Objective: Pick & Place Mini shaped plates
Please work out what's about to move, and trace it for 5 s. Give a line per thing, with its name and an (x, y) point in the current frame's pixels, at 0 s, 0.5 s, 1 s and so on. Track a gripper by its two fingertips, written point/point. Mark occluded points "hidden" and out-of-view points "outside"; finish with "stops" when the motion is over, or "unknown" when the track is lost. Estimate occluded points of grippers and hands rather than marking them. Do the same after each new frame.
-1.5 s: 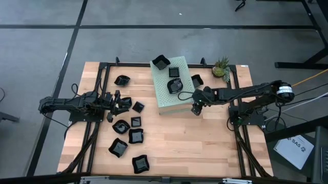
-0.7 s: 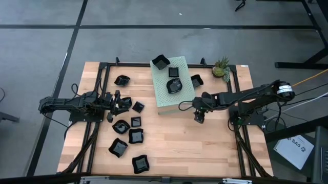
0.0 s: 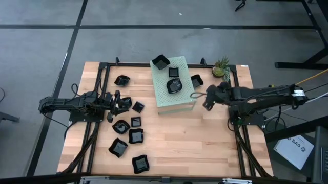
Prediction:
black wavy square plate: (196, 81) (196, 81) (196, 81) (196, 81) (196, 81) (197, 81) (198, 81) (201, 80) (202, 76) (200, 71) (197, 67)
robot's right gripper: (205, 98)/(210, 92) (207, 85)/(213, 79) (203, 87)/(204, 79) (201, 87)/(200, 80) (199, 88)/(198, 83) (198, 89)/(197, 84) (198, 87)/(198, 87) (201, 86)/(201, 86) (204, 80)/(204, 80) (205, 73)/(205, 73) (199, 72)/(199, 72)

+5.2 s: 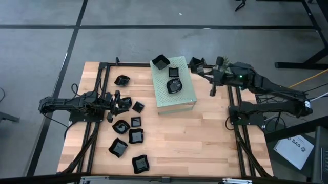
black wavy square plate: (196, 65) (183, 73) (170, 81) (159, 89) (160, 95) (163, 100) (163, 102) (164, 101) (165, 102) (166, 107) (166, 109)
robot's left gripper: (130, 106)/(129, 110) (130, 103)/(129, 107) (126, 99)/(123, 103) (129, 101)/(127, 106) (139, 97)/(137, 103) (146, 96)/(144, 102) (153, 100)/(151, 105) (157, 103)/(155, 108) (160, 100)/(158, 105) (162, 104)/(160, 109) (160, 109)/(158, 114)
robot's right gripper: (198, 74)/(198, 74) (185, 84)/(185, 84) (170, 88)/(170, 88) (166, 94)/(166, 94) (167, 100)/(167, 100) (169, 105)/(168, 105) (169, 107)/(169, 107) (170, 107)/(170, 107) (170, 107)/(170, 107) (172, 113)/(172, 113) (172, 115)/(172, 114)

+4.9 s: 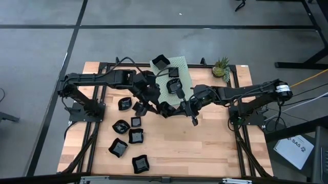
black wavy square plate: (166, 109) (165, 109) (164, 108) (163, 107) (163, 101) (160, 62) (165, 56) (164, 56) (163, 58) (162, 59) (161, 61)
robot's left gripper: (160, 108)/(158, 113) (160, 109)/(158, 114) (160, 112)/(160, 112) (160, 113)/(160, 113) (159, 106)/(159, 106) (161, 70)/(161, 70) (167, 62)/(167, 62) (168, 61)/(168, 61) (167, 61)/(167, 61) (165, 65)/(165, 65) (163, 61)/(165, 64)
robot's right gripper: (172, 115)/(172, 114) (170, 113)/(170, 113) (169, 113)/(169, 113) (168, 111)/(166, 106) (176, 104)/(176, 95) (185, 96)/(187, 88) (186, 94)/(189, 88) stops

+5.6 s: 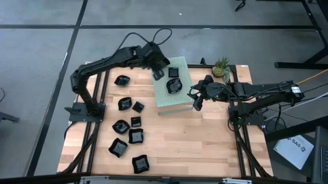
robot's left gripper: (160, 62)/(162, 66) (143, 71)/(145, 75) (133, 81)/(135, 85) (125, 86)/(126, 91) (122, 91)/(123, 95) (125, 90)/(126, 93) (125, 85)/(126, 89) (125, 85)/(125, 89) stops
robot's right gripper: (187, 94)/(191, 87) (186, 96)/(189, 89) (185, 100)/(187, 93) (185, 116)/(185, 108) (188, 117)/(189, 109) (191, 114)/(192, 107) (191, 111)/(192, 103) stops

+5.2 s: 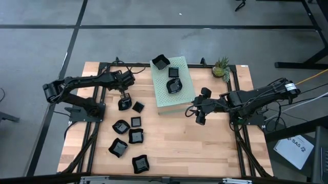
black leaf-shaped plate: hidden (133, 70) (149, 71) (166, 79) (174, 82) (175, 84) stops
robot's left gripper: (126, 86)/(126, 86) (134, 76)/(134, 76) (148, 77)/(148, 77) (167, 85)/(167, 85) (176, 88)/(176, 88) (176, 85)/(176, 85) (178, 87)/(178, 87) (177, 85)/(179, 87) (177, 91)/(179, 94) (148, 108)/(150, 111) (133, 113)/(134, 116)
robot's right gripper: (190, 110)/(191, 103) (189, 110)/(191, 103) (185, 110)/(186, 102) (183, 109)/(185, 102) (186, 111)/(187, 104) (194, 117)/(194, 109) stops

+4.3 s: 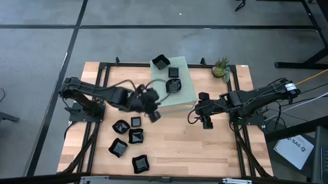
robot's left gripper: (158, 100)/(160, 103) (137, 112)/(139, 115) (127, 113)/(129, 115) (129, 114)/(130, 117) (126, 113)/(127, 115) (128, 110)/(129, 113) (125, 109)/(126, 111) (127, 111)/(127, 111) (129, 111)/(129, 111) (129, 108)/(129, 108) (128, 108)/(128, 108)

